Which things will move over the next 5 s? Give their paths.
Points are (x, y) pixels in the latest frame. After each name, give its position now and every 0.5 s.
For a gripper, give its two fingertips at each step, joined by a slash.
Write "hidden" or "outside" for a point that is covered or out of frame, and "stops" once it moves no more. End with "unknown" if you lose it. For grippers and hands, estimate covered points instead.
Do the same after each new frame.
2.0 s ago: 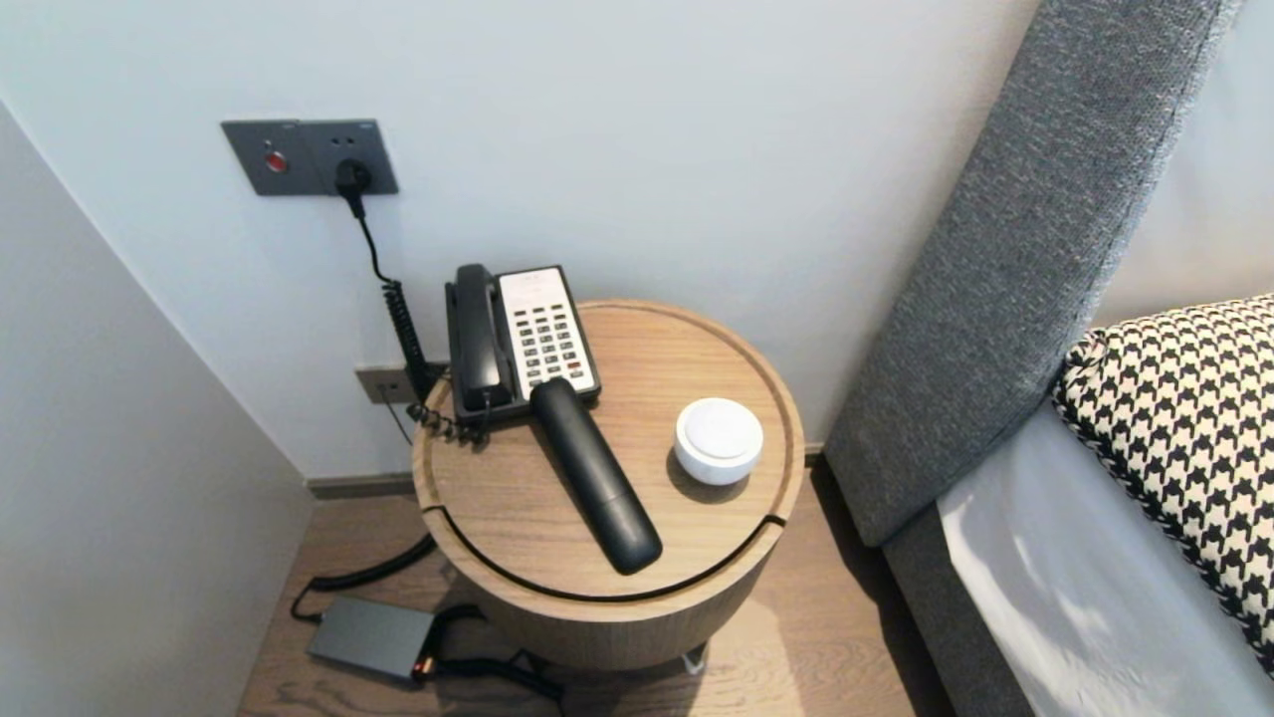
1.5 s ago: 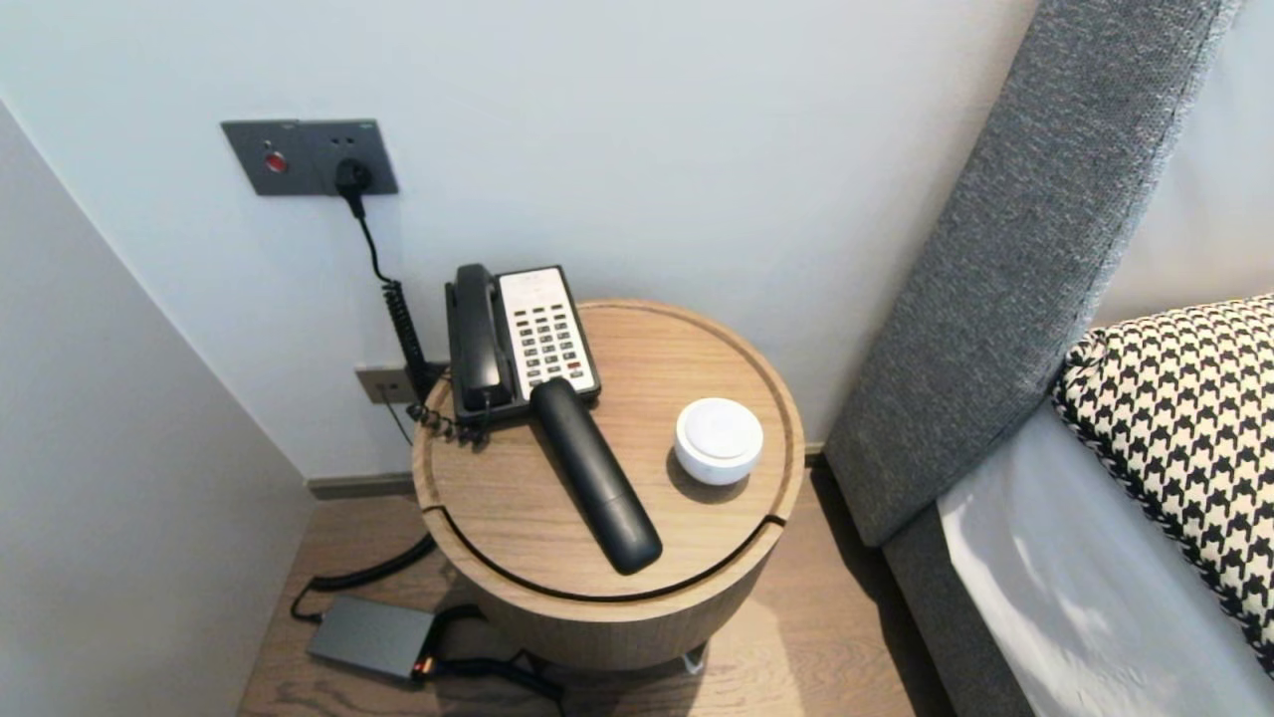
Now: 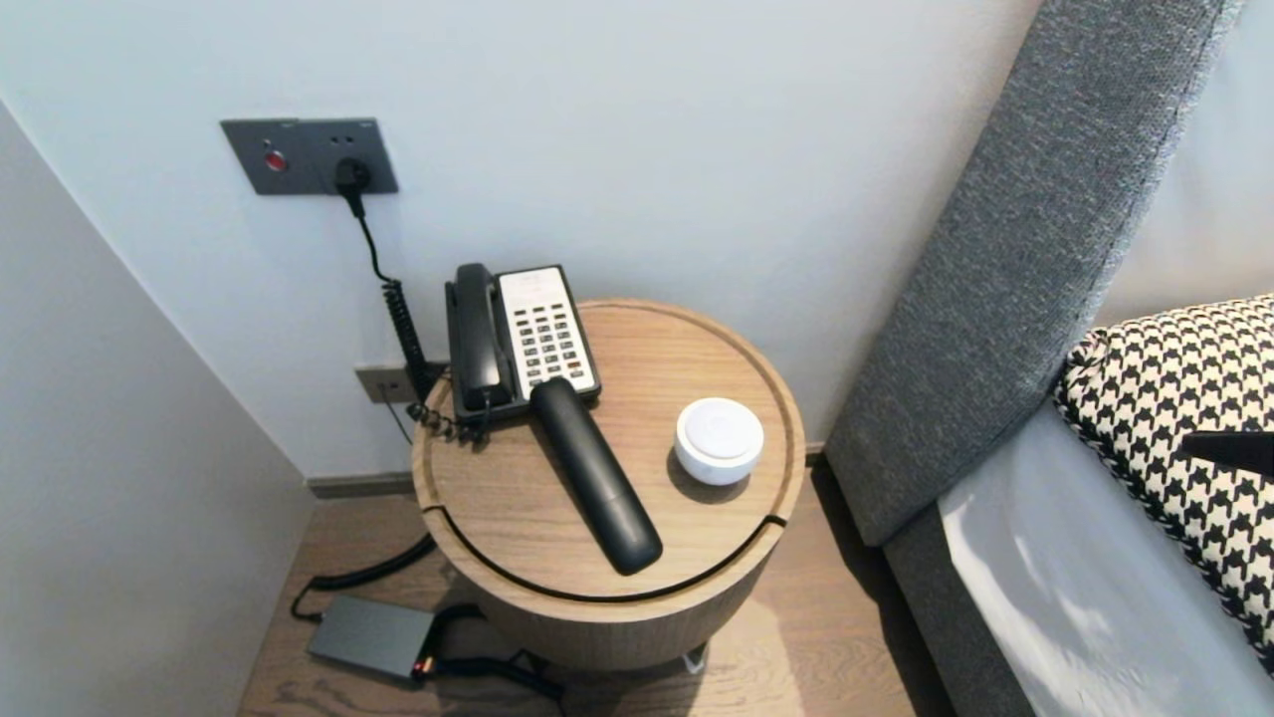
curved wooden drawer: (605, 564) (605, 564) (605, 564) (605, 564) (605, 564) (605, 564) (605, 564) (605, 564) (604, 575) (602, 596) (600, 628)
robot's right gripper: (1186, 432)/(1190, 432) (1032, 466)/(1036, 466) (924, 532)/(928, 531) (851, 546)/(854, 545) (795, 548)/(799, 547) (755, 550)/(759, 549) (731, 554)/(734, 552) (719, 556)/(723, 554) (724, 565)/(727, 564) (736, 585)/(740, 584) (737, 626)/(740, 625)

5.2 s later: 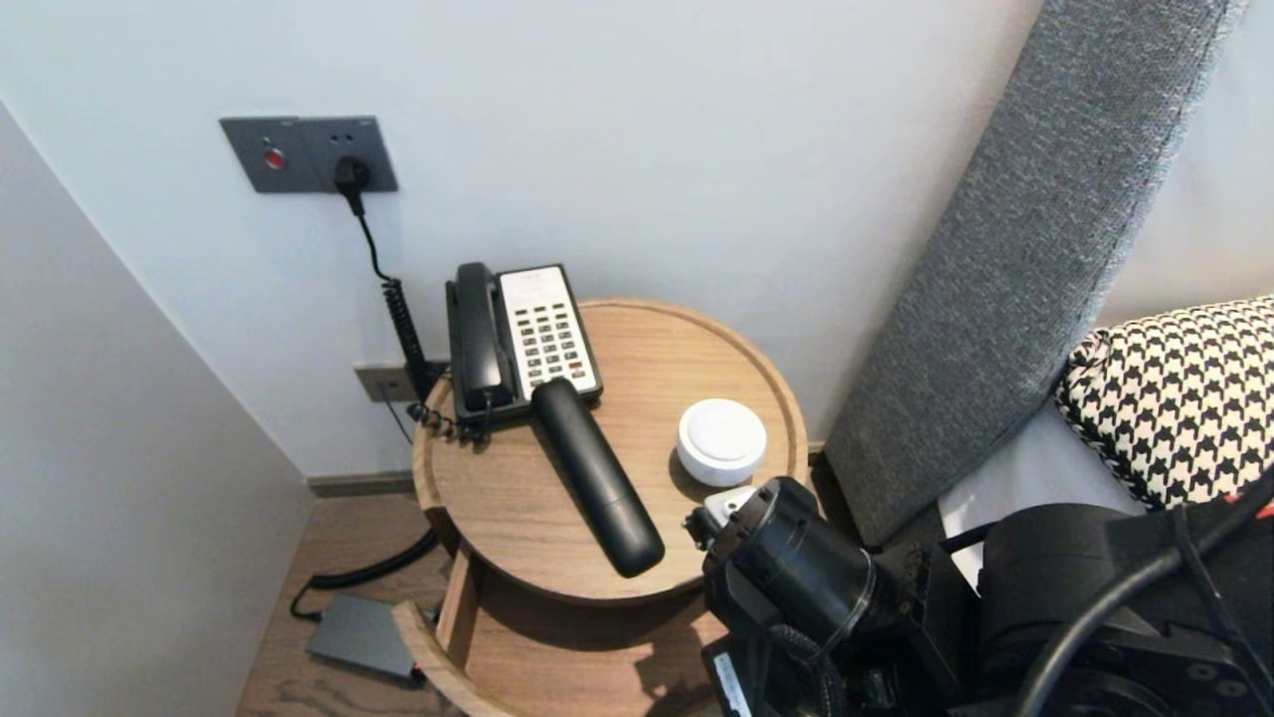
curved wooden drawer: (599, 641) (597, 664) (596, 680) stops
robot's right gripper: (738, 645)/(742, 643) (749, 704)/(752, 701) outside outside (715, 600)/(719, 597) (658, 410)/(662, 408) (591, 432)/(635, 413) (553, 463)/(636, 424) (542, 489)/(635, 442) (549, 496)/(633, 452) (572, 490)/(617, 465)

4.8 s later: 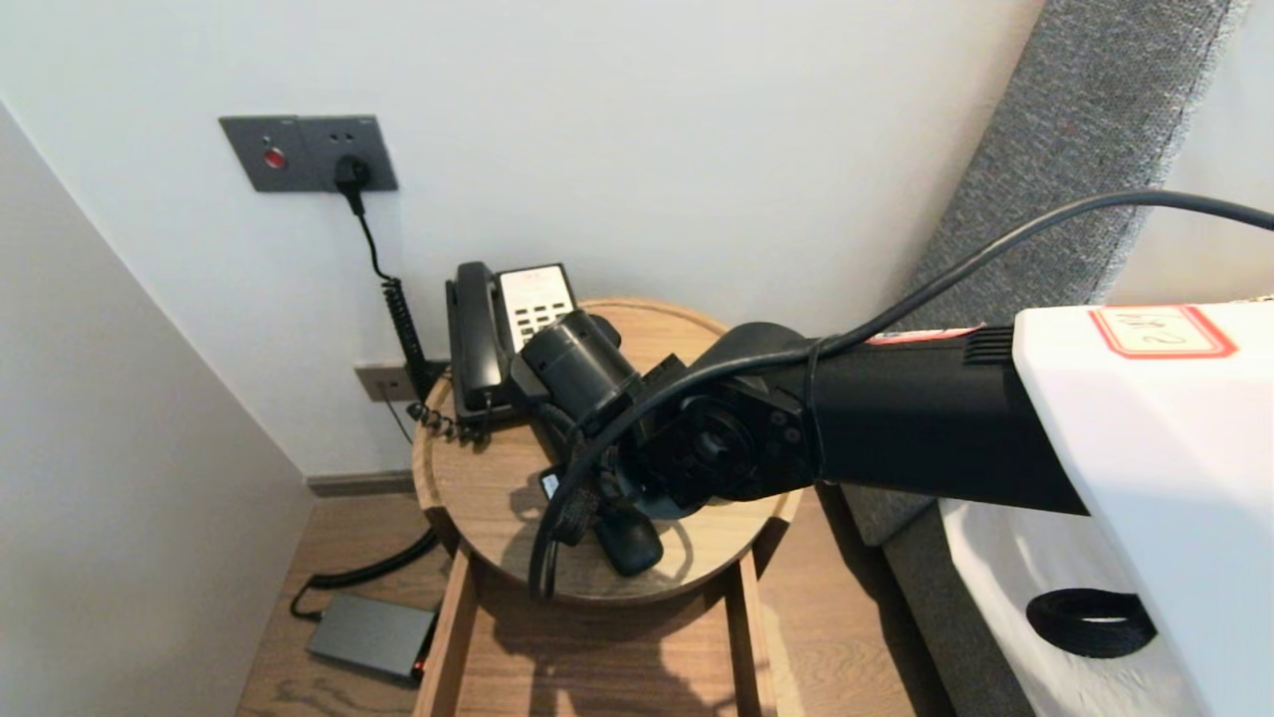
black remote control: (595, 476) (595, 470) (590, 449) (563, 476) hidden (569, 691) (563, 704) (555, 700) (549, 686) (549, 678) (547, 673)
robot's right gripper: (571, 489)/(619, 464) (574, 483)/(619, 458) (562, 446)/(612, 419) (512, 507)/(571, 466) (513, 646)/(569, 587) (531, 715)/(581, 655) outside/(584, 688) outside/(591, 695) outside/(596, 688) outside/(590, 691) (539, 711)/(584, 671)

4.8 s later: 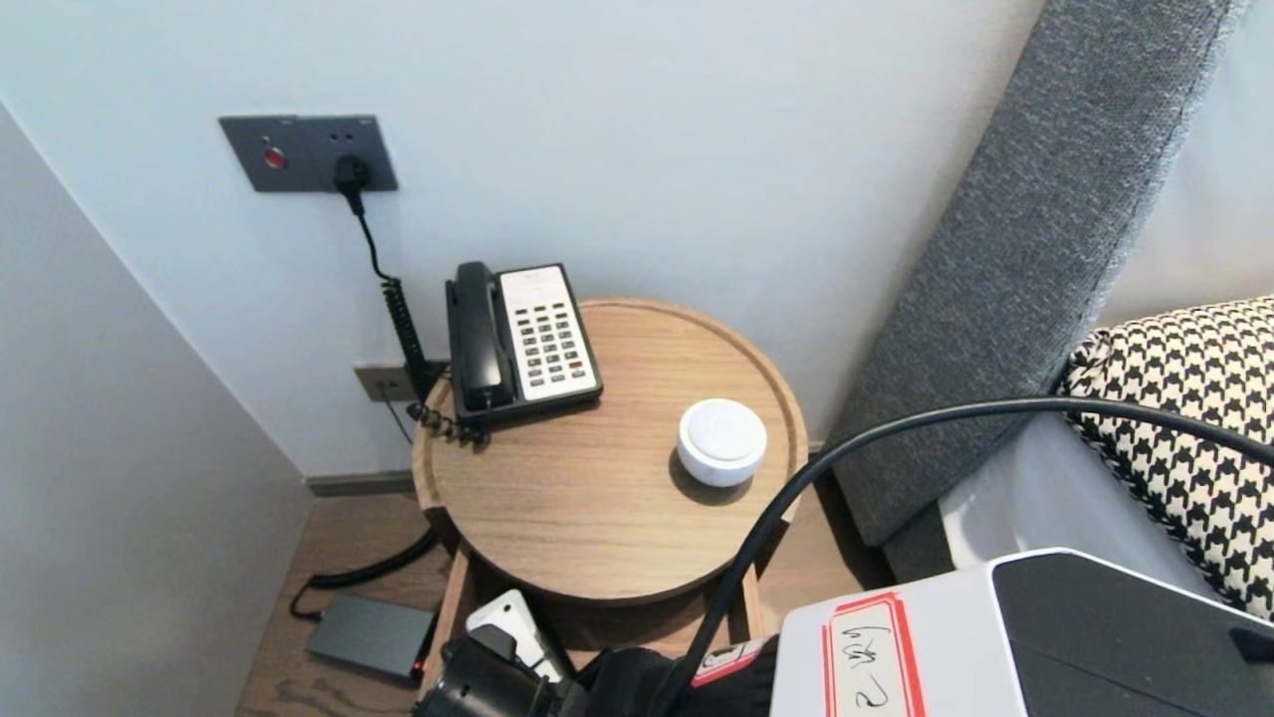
robot's right gripper: outside/(584, 681) (546, 691)/(593, 657) (543, 687)/(593, 662) (524, 686)/(578, 668) (521, 685)/(574, 669) (527, 682)/(579, 666) (522, 685)/(581, 667) (513, 688)/(602, 661) (503, 694)/(616, 658) (500, 705)/(630, 660) (539, 665)/(641, 635)

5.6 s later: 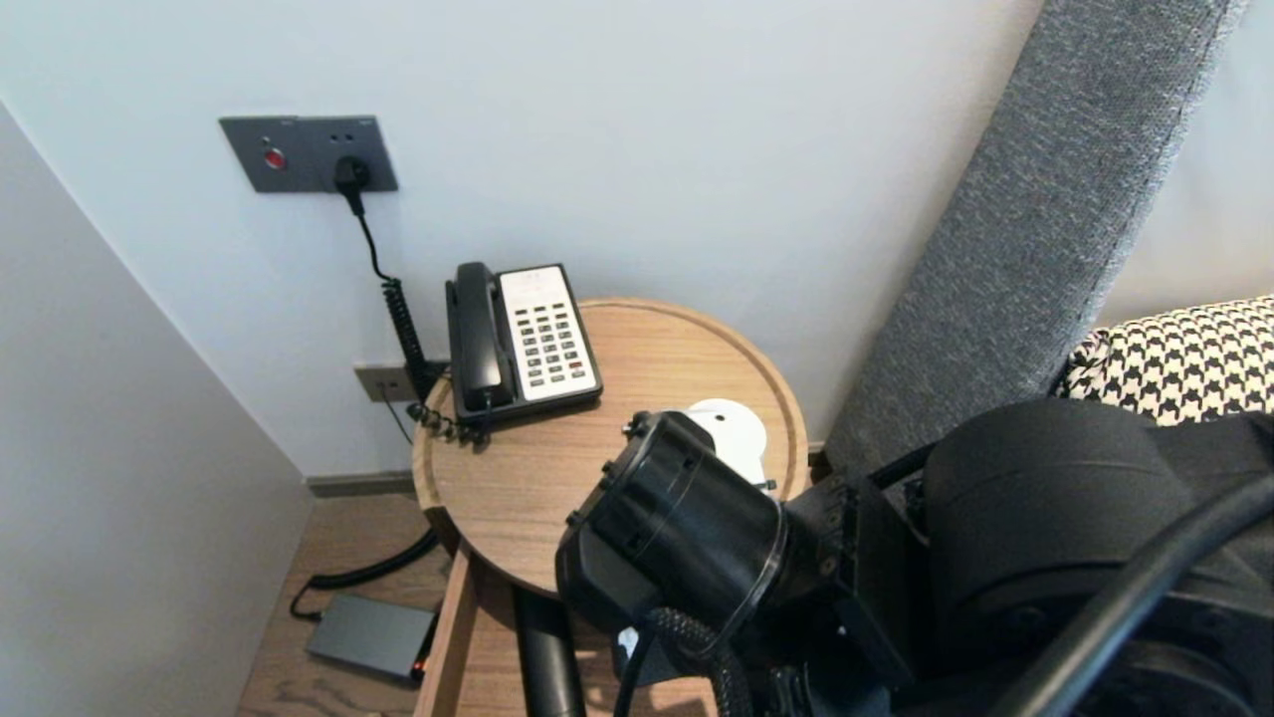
robot's right gripper: (661, 588)/(666, 587) (731, 497)/(736, 496) (718, 492)/(769, 481) (691, 451)/(783, 427) (676, 413)/(777, 387) (663, 415)/(763, 390) (661, 425)/(761, 402) (655, 420)/(757, 410) (663, 431)/(766, 424) stops

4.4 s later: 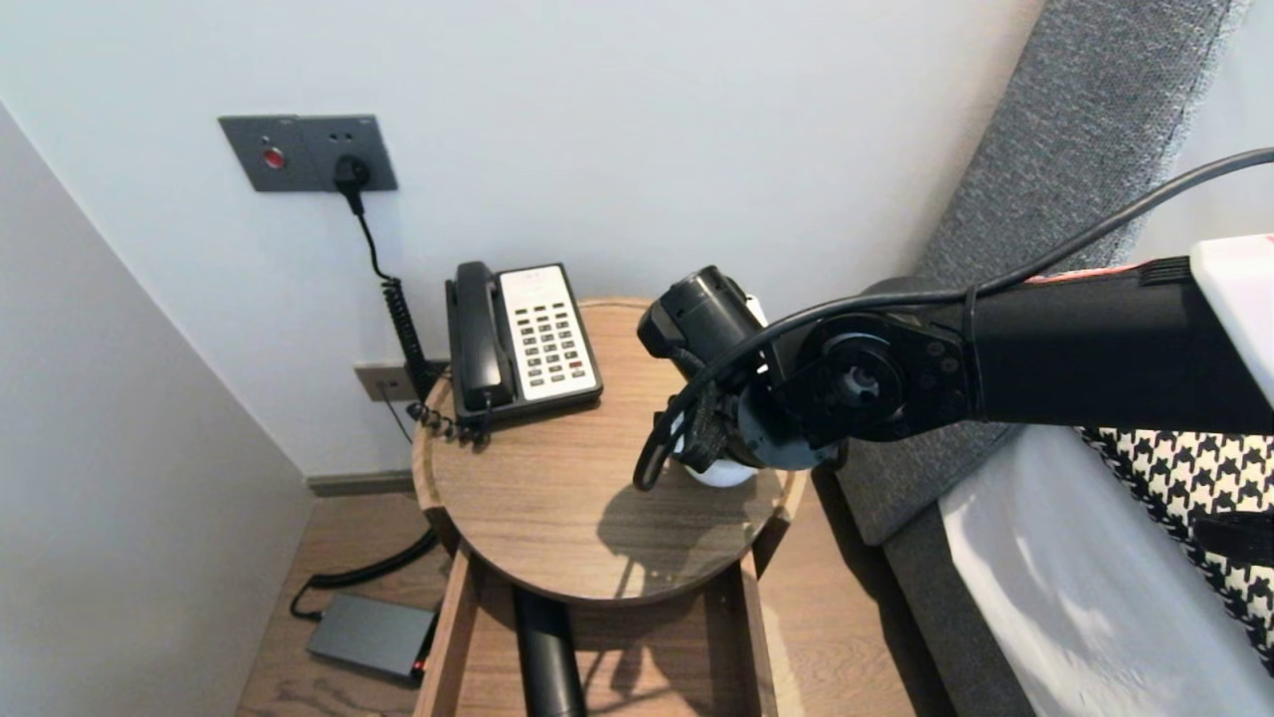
round white container: (719, 440) (719, 440) (719, 440) (720, 441) (722, 443) (719, 461) (692, 544) (671, 637) hidden hidden hidden
robot's right gripper: (665, 429)/(769, 425) (663, 430)/(768, 428) (659, 431)/(763, 429) (665, 431)/(767, 429) (675, 435)/(759, 433) (669, 439)/(761, 433) (614, 510)/(728, 491) (591, 631)/(715, 601) (600, 685)/(718, 651) (601, 706)/(713, 671) (591, 715)/(697, 683)

